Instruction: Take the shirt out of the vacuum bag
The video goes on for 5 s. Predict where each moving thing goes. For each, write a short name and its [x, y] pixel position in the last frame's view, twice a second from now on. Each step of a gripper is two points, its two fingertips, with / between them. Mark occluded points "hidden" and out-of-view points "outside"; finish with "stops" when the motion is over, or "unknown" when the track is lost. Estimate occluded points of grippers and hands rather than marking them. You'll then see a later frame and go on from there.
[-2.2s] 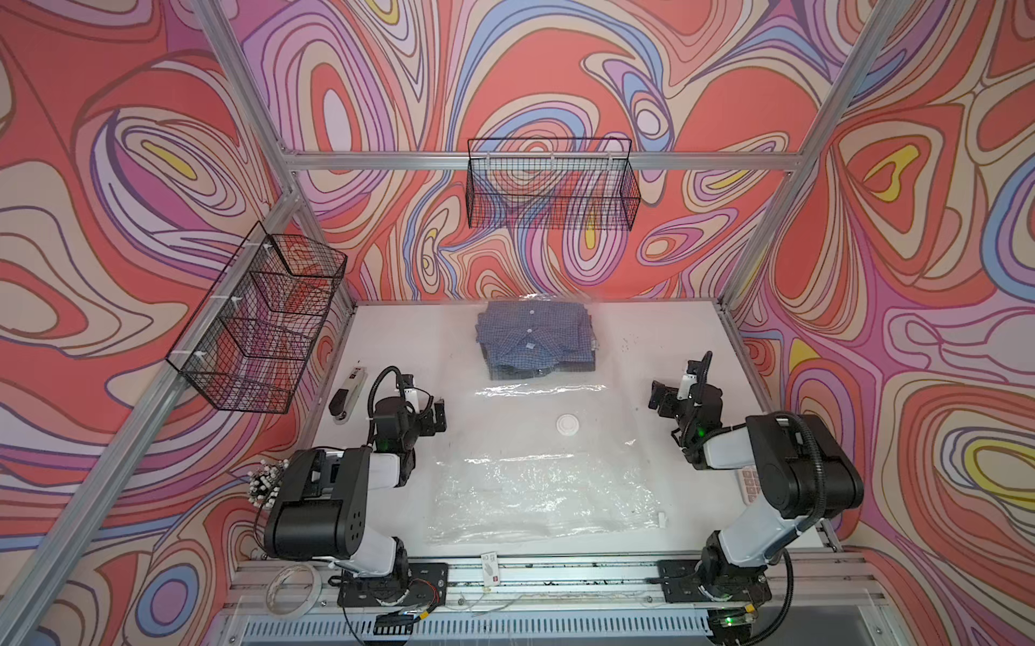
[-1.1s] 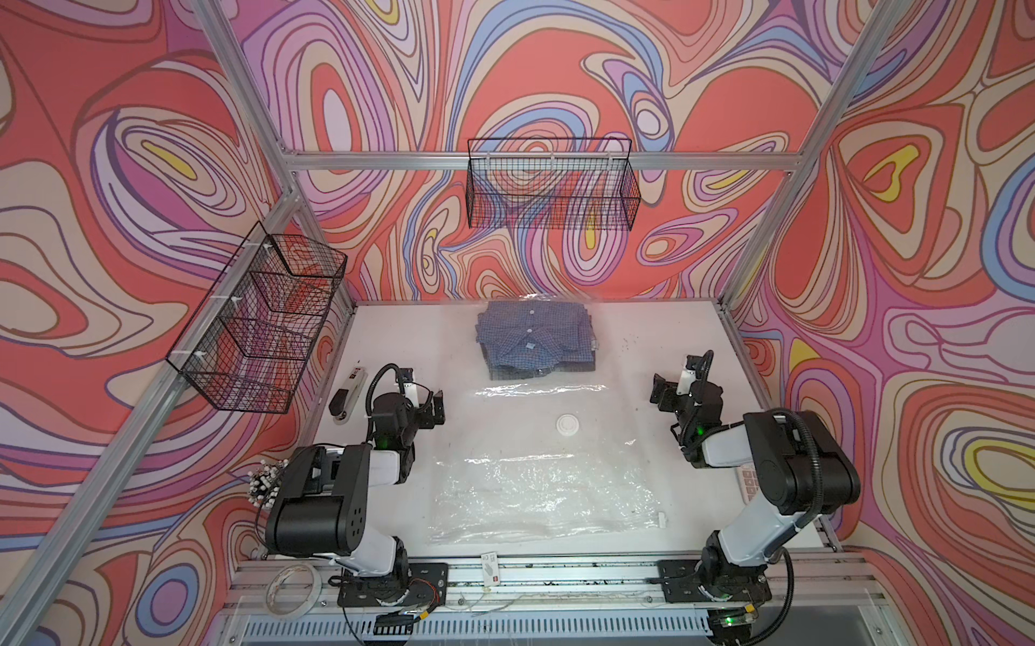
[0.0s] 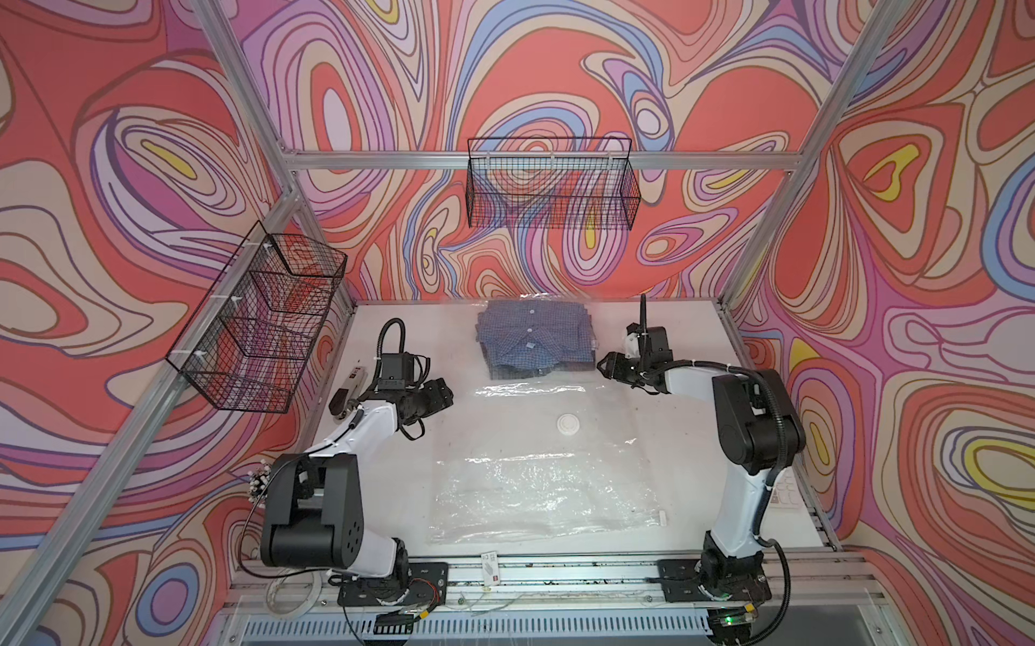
blue checked shirt: [535, 336] [535, 336] [535, 336] [532, 332] [491, 324] [479, 325] stops
clear plastic vacuum bag: [542, 426] [542, 426] [542, 426] [541, 419] [514, 406] [509, 407] [509, 410] [509, 410] [509, 410] [509, 409] [511, 402]
dark grey plaid shirt: [540, 346] [540, 346] [540, 346] [536, 342] [496, 334] [484, 334] stops
robot's left gripper: [426, 407]/[451, 395] [433, 391]/[456, 377] [434, 393]/[455, 380] [452, 374]/[452, 374] [423, 366]/[423, 366] [424, 344]/[442, 337] [509, 435]/[528, 455] [515, 489]/[523, 518] [503, 487]/[507, 514] [503, 494]/[504, 503] [512, 433]/[512, 433]
robot's right gripper: [598, 366]/[614, 371] [595, 354]/[614, 360] [602, 349]/[619, 355] [594, 348]/[595, 348] [548, 321]/[549, 322] [547, 310]/[559, 314] [590, 333]/[605, 336] [617, 394]/[634, 399] [621, 421]/[638, 428] [627, 425]/[645, 433] [624, 421]/[641, 424]

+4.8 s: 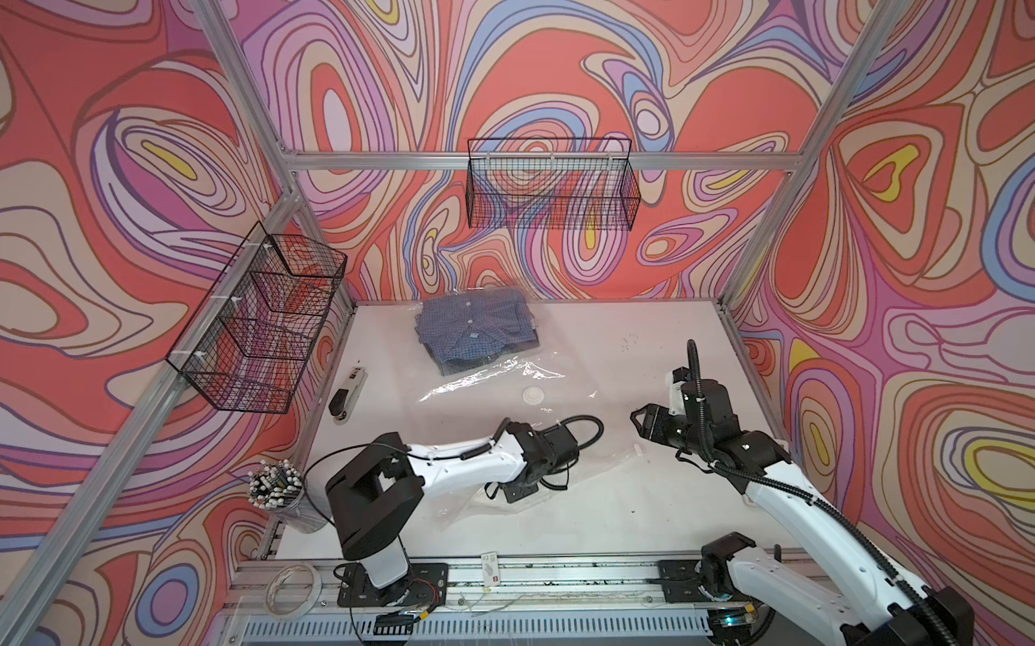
blue checked shirt: [475, 326] [477, 328] [478, 328] [479, 328] [481, 330] [482, 331] [484, 331] [486, 333] [492, 337] [493, 347] [494, 354]
clear plastic vacuum bag: [509, 407] [514, 394] [520, 383] [524, 375] [524, 370] [524, 370] [526, 372] [529, 375] [542, 376] [544, 371] [543, 367]
robot's left gripper: [505, 474]/[505, 474] [530, 410]/[530, 410] [541, 383]/[541, 383] [547, 359]/[547, 359] [559, 345]/[559, 345] [566, 336]/[566, 336] [573, 342]/[573, 342] [513, 321]/[539, 332] [439, 349]/[455, 344] [432, 351]/[432, 351] [426, 361]/[426, 361]
robot's right gripper: [632, 416]/[651, 421] [598, 439]/[609, 442] [568, 443]/[580, 447] [571, 413]/[583, 420] [538, 375]/[549, 382] [522, 359]/[530, 368] [513, 340]/[520, 353] [514, 342]/[515, 345] [521, 348]/[522, 349] [532, 359]/[533, 360] [534, 363]/[535, 364]

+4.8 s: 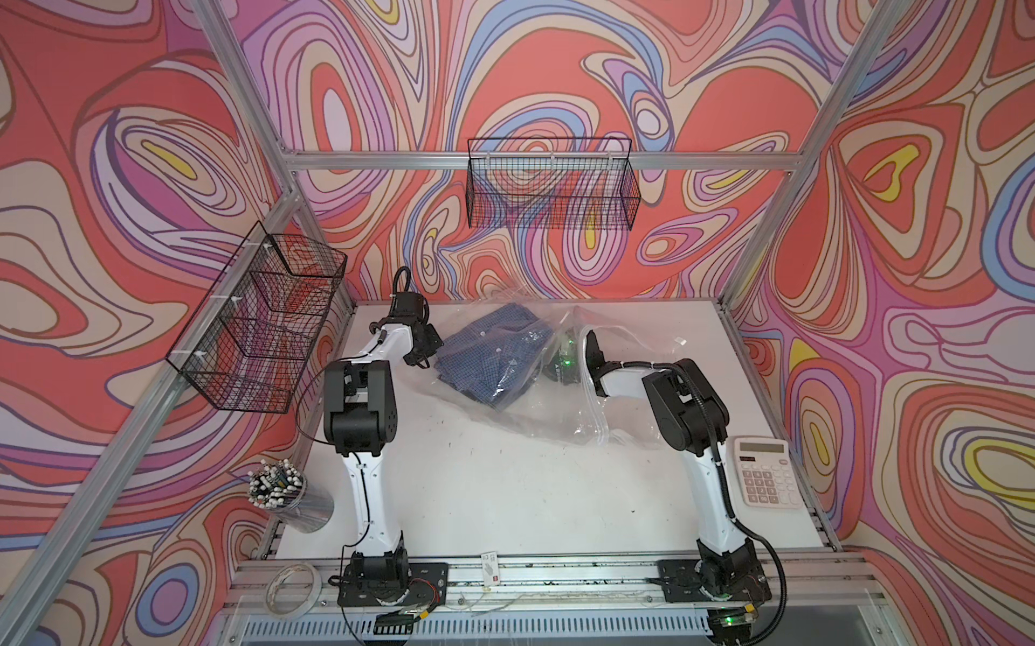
blue checked shirt: [493, 352] [498, 357] [522, 372] [573, 399] [599, 414] [605, 418] stops
clear plastic vacuum bag: [543, 368] [544, 365] [546, 367] [551, 376] [554, 381] [552, 389] [548, 398] stops
robot's left gripper: [430, 351]/[430, 351] [421, 365]/[421, 365] [422, 365]/[422, 365] [423, 366]/[423, 366] [424, 366]/[424, 366] [423, 369]/[424, 369] [405, 348]/[417, 340] [413, 419]/[439, 403] [423, 428]/[450, 407] [428, 405]/[448, 389] [421, 409]/[444, 391]
robot's right gripper: [533, 364]/[534, 365] [537, 364]/[538, 365] [565, 374]/[567, 375] [630, 409]/[632, 410] [645, 426]/[646, 428] [655, 426]/[669, 438] [703, 388]/[727, 409] [673, 388]/[696, 408] [670, 395]/[694, 415] [676, 402]/[700, 425] [674, 403]/[697, 426]

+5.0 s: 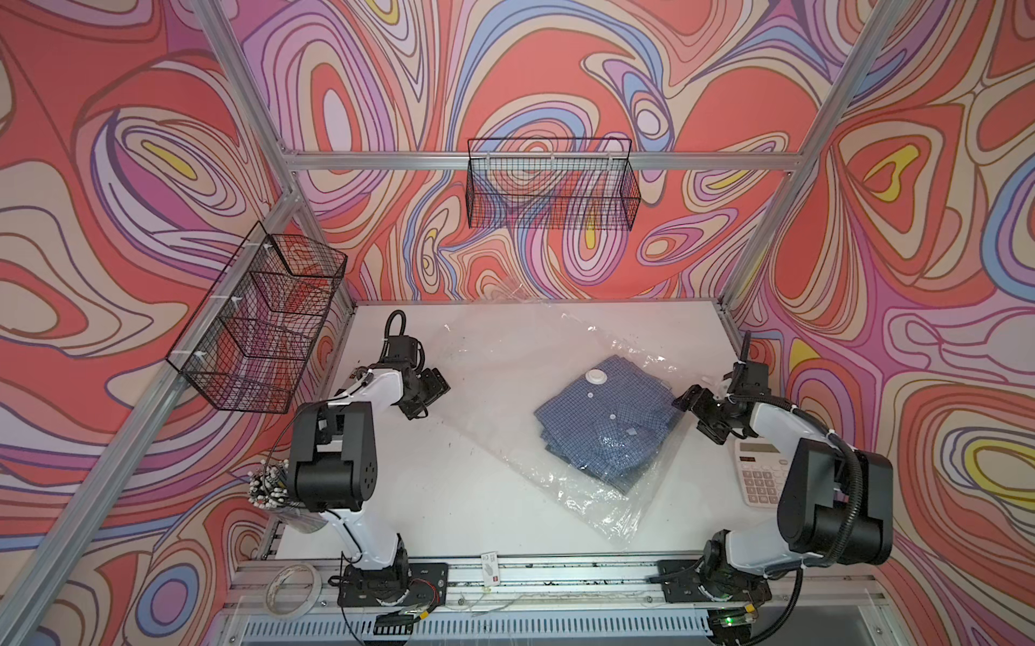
blue checked shirt: [608, 420] [607, 419] [598, 417] [561, 403] [521, 379] [510, 367] stops
clear plastic vacuum bag: [551, 402] [550, 402] [542, 399] [509, 383] [471, 362] [458, 352] stops
dark grey plaid shirt: hidden hidden [601, 424] [564, 410] [524, 386] [513, 374] stops
robot's left gripper: [423, 408]/[446, 390] [417, 427]/[439, 407] [430, 399]/[434, 395] [408, 364]/[419, 353] [406, 353]/[425, 341] [471, 366]/[495, 362] [534, 381]/[559, 391] [541, 386]/[562, 404] [537, 382]/[542, 387] [521, 354]/[521, 354] [524, 358]/[524, 358]
robot's right gripper: [674, 404]/[697, 426] [669, 401]/[689, 423] [654, 409]/[669, 427] [603, 391]/[615, 406] [566, 363]/[575, 378] [552, 341]/[564, 360] [611, 337]/[631, 354] [624, 354]/[644, 370] [613, 368]/[626, 379] [560, 371]/[570, 379] [548, 358]/[557, 367]

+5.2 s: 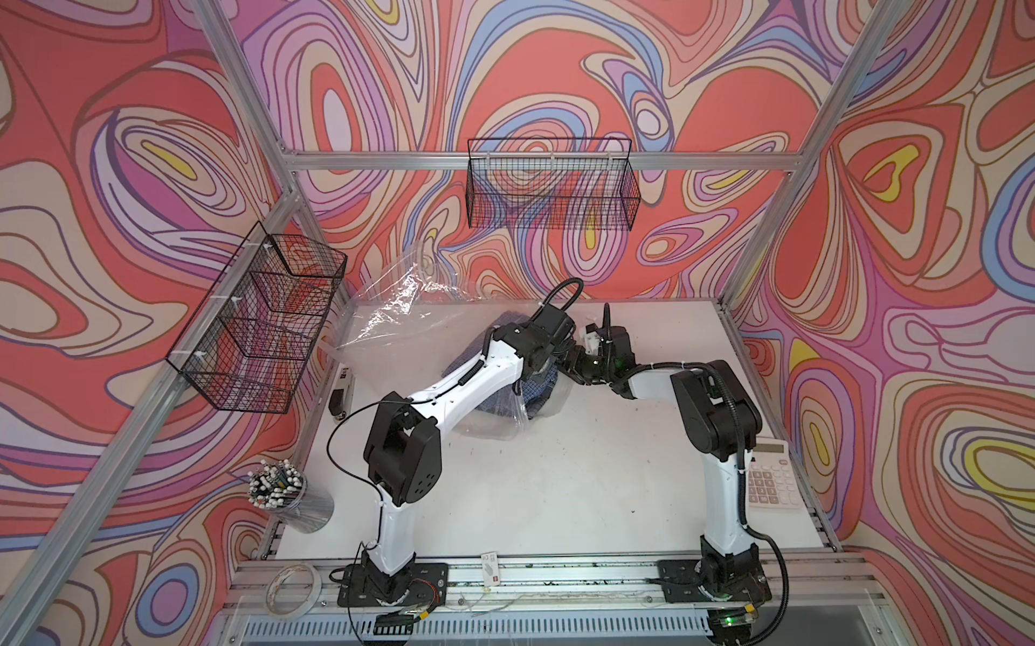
blue checked shirt: [508, 365] [508, 365] [508, 365] [508, 365] [506, 365] [514, 370] [520, 374] [521, 375] [521, 375] [517, 375] [534, 378]
dark grey plaid shirt: [511, 373] [511, 373] [511, 373] [511, 373] [511, 373] [517, 378] [523, 381] [524, 381] [524, 381] [521, 381] [534, 383]
robot's right gripper: [548, 357]/[557, 366] [550, 353]/[559, 362] [548, 352]/[556, 360] [548, 353]/[555, 362] [542, 353]/[545, 356] [549, 348]/[550, 348] [553, 351]/[562, 358] [555, 351]/[567, 359] [552, 350]/[563, 358] [552, 355]/[552, 355] [568, 355]/[578, 360]

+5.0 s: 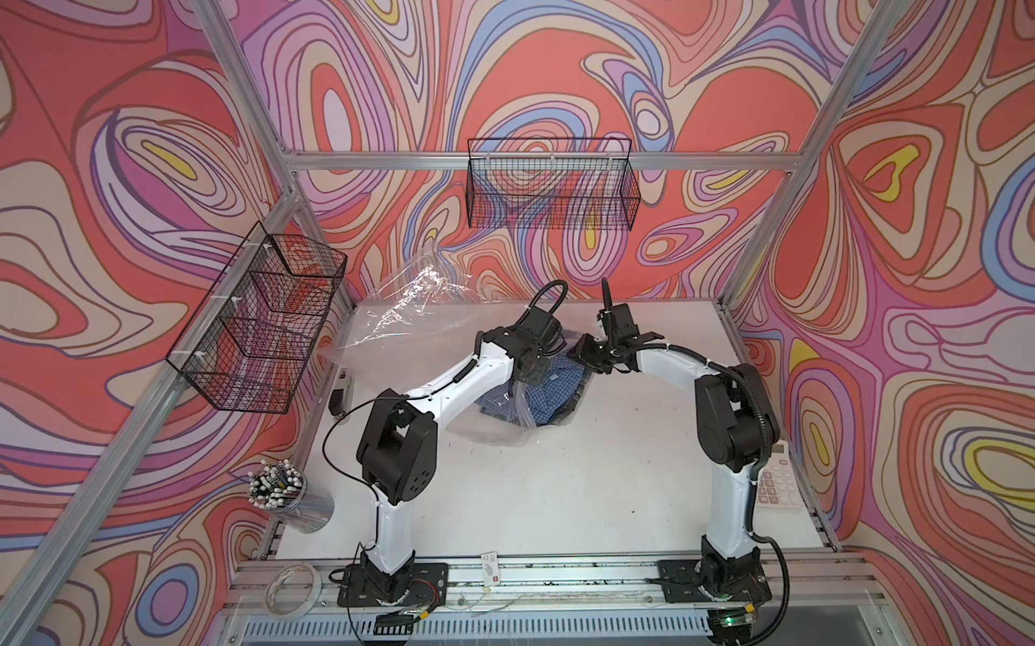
blue checked shirt: [534, 378] [534, 378] [536, 377] [556, 375] [583, 375] [626, 391] [662, 401] [665, 378] [663, 367] stops
dark grey plaid shirt: [534, 383] [534, 383] [536, 383] [550, 385] [558, 386] [557, 385] [543, 381] [537, 380] stops
robot's left gripper: [524, 368]/[524, 368] [525, 368]/[525, 368] [525, 368]/[525, 368] [523, 368]/[523, 368] [525, 371]/[525, 371] [516, 366]/[516, 366] [490, 364]/[490, 364] [489, 363]/[489, 363] [487, 360]/[487, 360] [490, 360]/[490, 360] [498, 362]/[498, 362]
robot's right gripper: [568, 355]/[578, 360] [567, 363]/[575, 369] [567, 353]/[568, 354] [587, 356]/[588, 356] [605, 332]/[605, 332] [668, 377]/[668, 377] [697, 377]/[698, 377] [688, 353]/[689, 354] [682, 339]/[692, 345] [679, 325]/[694, 335] [584, 351]/[596, 360]

